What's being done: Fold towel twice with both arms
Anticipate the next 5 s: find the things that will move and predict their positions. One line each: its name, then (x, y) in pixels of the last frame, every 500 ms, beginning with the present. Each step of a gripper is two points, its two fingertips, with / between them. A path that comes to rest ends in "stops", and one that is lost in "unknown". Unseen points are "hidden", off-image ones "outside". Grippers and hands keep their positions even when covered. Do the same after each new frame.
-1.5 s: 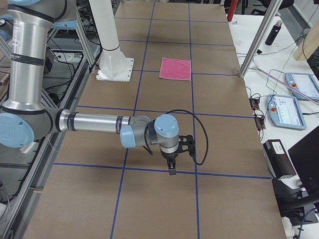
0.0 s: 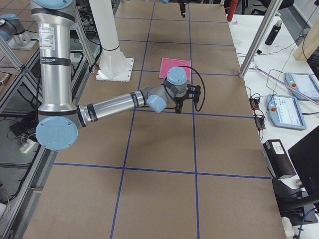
robot's left gripper: (182, 16)/(184, 18) (177, 27)/(180, 28) (172, 40)/(176, 41) (169, 49)/(173, 50) (166, 55)/(170, 56) (165, 57)/(169, 59) (165, 59)/(167, 60) stops
robot's right gripper: (183, 97)/(180, 111) (182, 75)/(176, 87) (171, 69)/(165, 79) (167, 67)/(160, 77) (166, 67)/(160, 77) (167, 67)/(160, 77) (166, 67)/(160, 77) (166, 67)/(160, 77) (165, 68)/(159, 78) (164, 71)/(157, 78) (164, 72)/(158, 78)

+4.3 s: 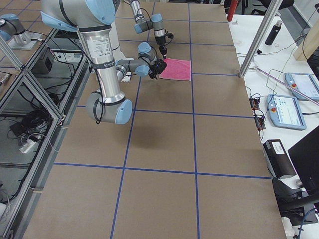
robot's left gripper: (166, 60)/(166, 60) (166, 60)/(166, 60) (166, 60)/(166, 60) (166, 60)/(166, 60) (166, 60)/(166, 60) (164, 58)/(164, 58) (159, 52)/(159, 52) (160, 54)/(160, 54) (165, 53)/(165, 53) (171, 53)/(171, 53) (174, 55)/(174, 55)
robot's right gripper: (164, 70)/(157, 78) (164, 71)/(158, 78) (164, 72)/(159, 78) (162, 75)/(161, 76) (162, 75)/(161, 76) (162, 74)/(162, 74) (156, 73)/(156, 73) (160, 71)/(160, 72) (168, 69)/(168, 69) (173, 71)/(173, 71) (175, 73)/(175, 73)

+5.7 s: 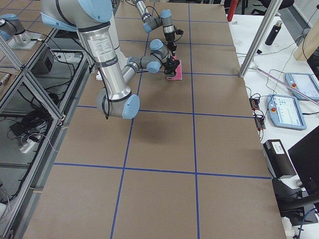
robot's left gripper: (174, 56)/(175, 56) (176, 55)/(176, 56) (178, 54)/(181, 54) (175, 52)/(181, 53) (172, 53)/(178, 54) (170, 57)/(174, 58) (167, 59)/(171, 60) (168, 60)/(171, 60) (167, 59)/(171, 60) stops
robot's right gripper: (176, 74)/(176, 74) (177, 73)/(177, 73) (183, 68)/(178, 74) (186, 71)/(180, 79) (191, 79)/(188, 88) (199, 91)/(200, 102) (202, 100)/(206, 112) stops

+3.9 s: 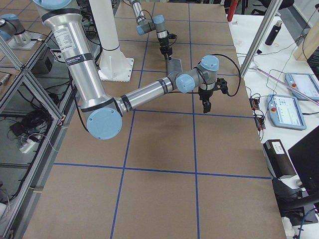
pink and grey towel: (175, 69) (175, 69) (175, 69) (175, 69) (175, 68) (175, 67) (175, 66) (176, 62) (177, 61) (176, 64) (176, 66)
robot's left gripper: (167, 60)/(171, 60) (167, 57)/(172, 57) (167, 58)/(171, 57) (167, 58)/(171, 58) (168, 59)/(171, 59) (169, 59)/(171, 59) (173, 56)/(173, 56) (177, 48)/(177, 48) (177, 51)/(177, 51) (177, 60)/(177, 60) (175, 64)/(175, 64)

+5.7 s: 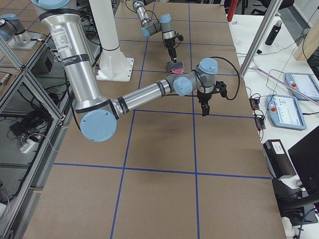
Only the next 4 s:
robot's left gripper: (174, 60)/(176, 62) (179, 43)/(179, 47) (186, 22)/(184, 27) (187, 2)/(184, 7) outside outside stops
robot's right gripper: (201, 103)/(204, 116) (194, 122)/(198, 136) (173, 150)/(176, 166) (163, 155)/(165, 172) stops

